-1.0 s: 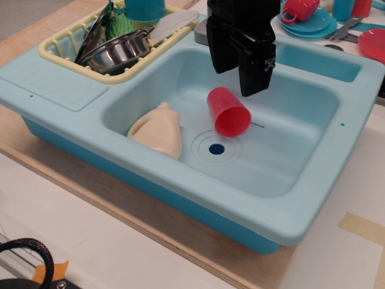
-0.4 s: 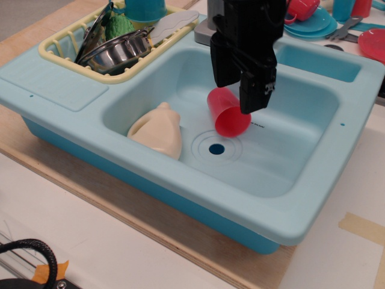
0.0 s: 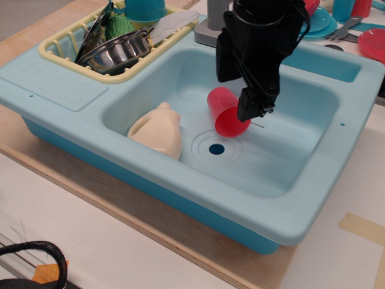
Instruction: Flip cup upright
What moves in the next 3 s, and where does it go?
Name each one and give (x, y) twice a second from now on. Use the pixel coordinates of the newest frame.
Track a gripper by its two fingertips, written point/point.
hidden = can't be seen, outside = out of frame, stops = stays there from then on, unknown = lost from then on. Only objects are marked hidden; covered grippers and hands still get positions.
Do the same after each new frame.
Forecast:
red plastic cup: (229, 112) (229, 112) (229, 112) (229, 112) (224, 104) (247, 102) (260, 98)
black robot gripper: (227, 79)/(248, 117) (231, 77)/(247, 119) (233, 84)/(245, 128) (220, 84)/(230, 124) (220, 88)/(225, 105) (238, 85)/(243, 94) (251, 80)/(256, 86)

